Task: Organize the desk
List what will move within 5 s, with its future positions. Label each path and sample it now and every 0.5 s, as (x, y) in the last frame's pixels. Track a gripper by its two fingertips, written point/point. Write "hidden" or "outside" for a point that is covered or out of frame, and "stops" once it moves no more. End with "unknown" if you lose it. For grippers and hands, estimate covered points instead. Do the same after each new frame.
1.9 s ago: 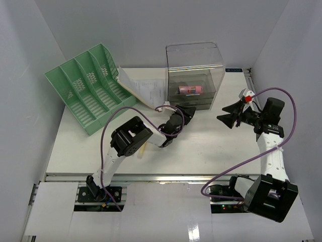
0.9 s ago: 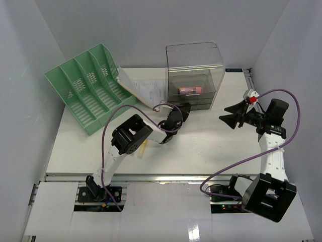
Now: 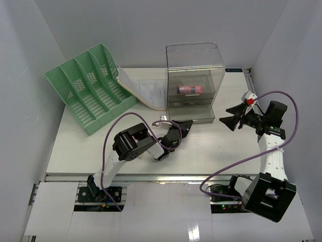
green highlighter: hidden (237, 117) (237, 117) (237, 117) (237, 117) (237, 117) hidden hidden hidden (189, 115) (189, 115)
robot's left gripper: (192, 122)/(192, 121) (186, 131)/(191, 124) (182, 139)/(189, 135) (168, 133)/(178, 135) (147, 141)/(158, 144) (142, 146)/(153, 149) (136, 149)/(148, 150) (134, 151)/(148, 153) (132, 151)/(147, 152) (134, 148)/(147, 150) (138, 148)/(147, 149)
robot's right gripper: (219, 118)/(226, 110) (229, 124)/(233, 107) (239, 135)/(237, 120) (239, 126)/(236, 112) (239, 122)/(235, 110) (238, 120)/(235, 115) (238, 124)/(236, 120) (206, 113)/(205, 108) (188, 113)/(188, 109) (186, 119)/(188, 107) (191, 136)/(193, 122)

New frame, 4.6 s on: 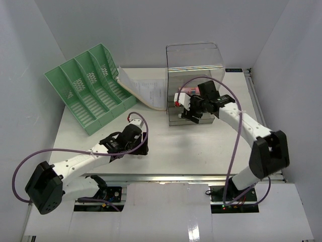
yellow highlighter: hidden (143, 146) (145, 144) (180, 123) (191, 106) hidden (189, 110) stops
orange highlighter: hidden hidden hidden (135, 138) (135, 138) (135, 138) (135, 138) (135, 138) (135, 138) (135, 139) (146, 133)
robot's left gripper: (135, 148)/(147, 149) (138, 147)/(147, 149) (144, 148)/(147, 149) (178, 121)/(180, 124) (189, 104)/(190, 108) (185, 109)/(190, 117) (162, 109)/(174, 121) (113, 137)/(125, 141) (109, 139)/(121, 141) (109, 139)/(121, 141) (115, 140)/(129, 140)
robot's right gripper: (186, 120)/(188, 108) (191, 136)/(193, 122) (192, 136)/(193, 122) (197, 131)/(200, 118) (199, 130)/(202, 117) (198, 130)/(201, 117) (193, 148)/(191, 129) (153, 145)/(147, 130) (138, 144)/(133, 130) (137, 140)/(136, 137) (146, 138)/(145, 135)

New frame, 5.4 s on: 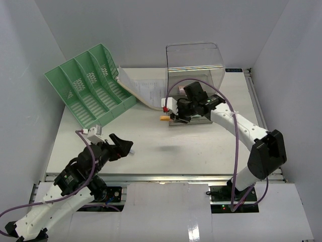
orange highlighter: (172, 118) (194, 110) (194, 112) (193, 112) (193, 112) (193, 112) (193, 112) (193, 112) (194, 113) (194, 110) (194, 109)
blue highlighter: (125, 148) hidden hidden (125, 148) (125, 148) (128, 145) (161, 125) (182, 113) (184, 112) hidden (172, 112)
robot's left gripper: (119, 145)/(132, 142) (124, 150)/(138, 145) (124, 155)/(137, 148) (121, 156)/(132, 148) (123, 153)/(127, 149) (128, 148)/(130, 147) (158, 129)/(160, 129) (181, 114)/(182, 116) (180, 111)/(182, 114) (175, 108)/(185, 119) (144, 119)/(157, 130)
robot's right gripper: (174, 121)/(174, 117) (195, 113)/(196, 109) (192, 114)/(194, 103) (187, 137)/(188, 126) (188, 138)/(189, 126) (189, 137)/(190, 125) (192, 134)/(194, 122) (195, 133)/(197, 121) (196, 133)/(198, 121) (196, 133)/(198, 122) (193, 133)/(194, 124)

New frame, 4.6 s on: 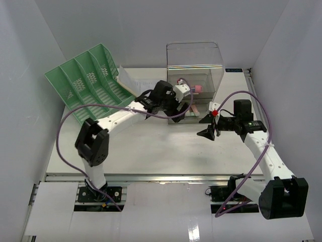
clear plastic drawer: (190, 112) (190, 112) (190, 112) (191, 112) (190, 101) (189, 98) stops
robot's left gripper: (174, 106)/(184, 118) (140, 124)/(153, 134) (128, 130)/(143, 138) (125, 129)/(141, 136) (124, 130)/(140, 135) (131, 133)/(146, 133) (135, 114)/(147, 108) (141, 105)/(152, 98) (141, 104)/(150, 98) (142, 97)/(145, 95) (143, 95)/(143, 95)
robot's right gripper: (196, 133)/(199, 122) (193, 135)/(192, 126) (190, 134)/(189, 130) (190, 125)/(190, 124) (188, 113)/(188, 110) (188, 119)/(188, 113) (185, 123)/(186, 114) (187, 129)/(188, 119) stops

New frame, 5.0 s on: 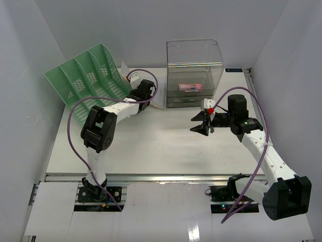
translucent document pouch: (144, 87) (141, 73) (115, 71) (89, 69) (85, 67) (101, 68) (104, 71) (99, 81) (85, 85) (83, 73) (80, 71)
robot's left gripper: (143, 95)/(143, 95) (142, 81)/(142, 81) (127, 71)/(127, 71) (98, 83)/(98, 83) (88, 91)/(88, 91) (92, 84)/(92, 84) (95, 88)/(95, 88) (105, 94)/(105, 94) (92, 96)/(92, 96) (87, 87)/(87, 87) (79, 85)/(79, 85)
robot's right gripper: (190, 129)/(191, 120) (190, 129)/(191, 120) (190, 130)/(191, 121) (190, 131)/(191, 122) (190, 131)/(191, 122) (189, 130)/(191, 122) (189, 131)/(191, 123) (187, 135)/(188, 125) (180, 142)/(180, 131) stops

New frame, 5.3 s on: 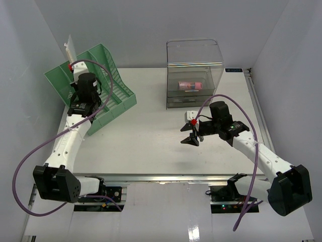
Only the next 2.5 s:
translucent document pouch: (80, 74) (84, 73) (86, 81) (88, 84) (86, 87) (83, 91)
robot's left gripper: (83, 89)/(83, 89) (94, 93)/(94, 93) (96, 96)/(96, 96) (94, 107)/(106, 105) (92, 93)/(111, 92) (127, 121)/(137, 129)
robot's right gripper: (180, 142)/(180, 131) (180, 142)/(180, 131) (181, 142)/(181, 132) (181, 142)/(181, 131) (183, 142)/(184, 126) (190, 133)/(197, 119)

